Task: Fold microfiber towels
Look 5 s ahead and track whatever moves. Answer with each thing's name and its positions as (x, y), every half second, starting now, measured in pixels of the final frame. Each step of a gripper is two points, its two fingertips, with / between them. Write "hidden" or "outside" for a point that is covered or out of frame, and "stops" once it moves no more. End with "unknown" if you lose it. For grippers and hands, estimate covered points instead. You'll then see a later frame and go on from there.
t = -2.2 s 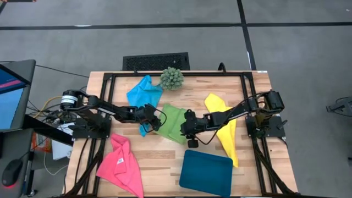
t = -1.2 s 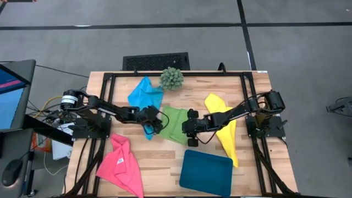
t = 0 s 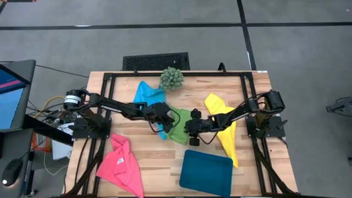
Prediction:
blue microfiber towel: (152, 105) (153, 105) (151, 103) (150, 103) (150, 104) (150, 105) (148, 104) (144, 100) stops
robot's left gripper: (175, 121)/(175, 121) (173, 121)/(173, 121) (156, 114)/(157, 115) (158, 116)/(159, 117) (154, 117)/(155, 119) (153, 118)/(154, 121) (143, 115)/(147, 124) (128, 103)/(131, 112) (142, 104)/(149, 111) (154, 116)/(160, 121) (160, 122)/(166, 127)

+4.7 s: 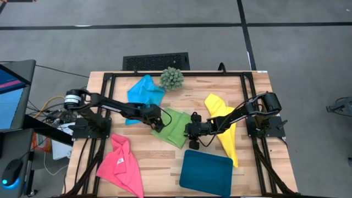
robot's left gripper: (156, 120)/(162, 126) (160, 123)/(165, 128) (163, 124)/(164, 125) (164, 123)/(165, 123) (165, 120)/(165, 120) (165, 119)/(165, 119) (171, 119)/(171, 119) (175, 123)/(176, 123) (179, 126)/(180, 126) (180, 126)/(181, 127) (181, 128)/(184, 130)
robot's right gripper: (185, 136)/(185, 132) (185, 136)/(185, 132) (184, 135)/(184, 131) (173, 137)/(173, 132) (172, 144)/(172, 140) (177, 135)/(177, 130) (184, 133)/(185, 129) stops

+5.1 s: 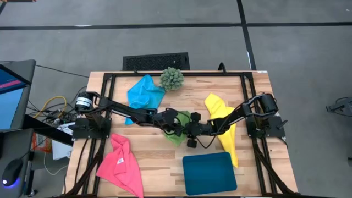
green microfiber towel: (179, 128) (179, 128) (180, 128) (181, 128) (183, 129) (187, 130) stops
robot's left gripper: (182, 127)/(185, 130) (183, 128)/(187, 130) (184, 132)/(188, 133) (183, 130)/(187, 132) (185, 130)/(189, 131) (189, 130)/(192, 130) (190, 127)/(194, 127) (189, 127)/(193, 127) (190, 128)/(194, 127) (190, 126)/(194, 125) (190, 123)/(194, 122)
robot's right gripper: (182, 132)/(183, 127) (182, 131)/(183, 126) (183, 131)/(184, 127) (187, 132)/(187, 128) (189, 131)/(189, 127) (193, 128)/(194, 124) (189, 128)/(190, 124) (187, 127)/(187, 123) (187, 126)/(187, 122) (186, 126)/(187, 122) (187, 123)/(188, 119)

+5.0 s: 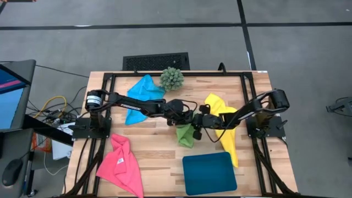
robot's left gripper: (190, 123)/(194, 122) (189, 123)/(193, 123) (191, 124)/(195, 123) (191, 126)/(195, 126) (193, 127)/(197, 127) (195, 129)/(199, 129) (181, 123)/(186, 125) (167, 117)/(172, 120) (167, 118)/(172, 121) (175, 121)/(179, 125) (177, 123)/(181, 126)
robot's right gripper: (187, 123)/(188, 119) (194, 122)/(196, 119) (195, 121)/(196, 117) (196, 120)/(197, 116) (196, 123)/(197, 119) (197, 129)/(198, 125) (192, 134)/(193, 130) (186, 129)/(187, 125) (186, 127)/(188, 123) (196, 123)/(198, 119) (190, 137)/(191, 133)

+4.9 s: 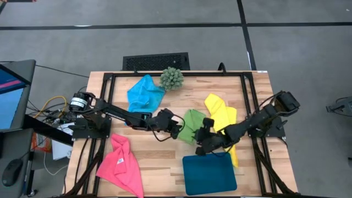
teal plastic tray: (210, 173) (208, 175) (214, 166) (210, 168) (206, 169) (204, 170) (206, 167) (207, 165) stops
robot's left gripper: (179, 122)/(182, 126) (179, 129)/(182, 132) (184, 132)/(187, 135) (185, 133)/(188, 137) (184, 131)/(187, 135) (181, 129)/(183, 132) (182, 132)/(183, 134) stops
robot's right gripper: (192, 136)/(193, 132) (188, 141)/(189, 137) (192, 144)/(192, 140) (191, 143)/(192, 138) (193, 131)/(194, 126) (188, 128)/(189, 123) (188, 129)/(188, 125) (192, 127)/(193, 123) (191, 127)/(191, 122) stops

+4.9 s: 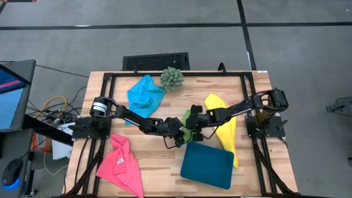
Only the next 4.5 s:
robot's left gripper: (184, 133)/(185, 133) (184, 133)/(185, 133) (184, 132)/(184, 133) (184, 132)/(184, 133) (184, 133)/(184, 133) (184, 132)/(184, 133) (184, 132)/(184, 133) (184, 133)/(184, 133) (189, 122)/(189, 122) (191, 124)/(191, 124)
robot's right gripper: (189, 127)/(189, 122) (189, 128)/(189, 124) (193, 119)/(193, 115) (199, 117)/(200, 113) (200, 111)/(201, 107) (190, 117)/(191, 113) (198, 110)/(199, 106) (204, 109)/(206, 106) (203, 107)/(204, 103) (195, 113)/(197, 107)

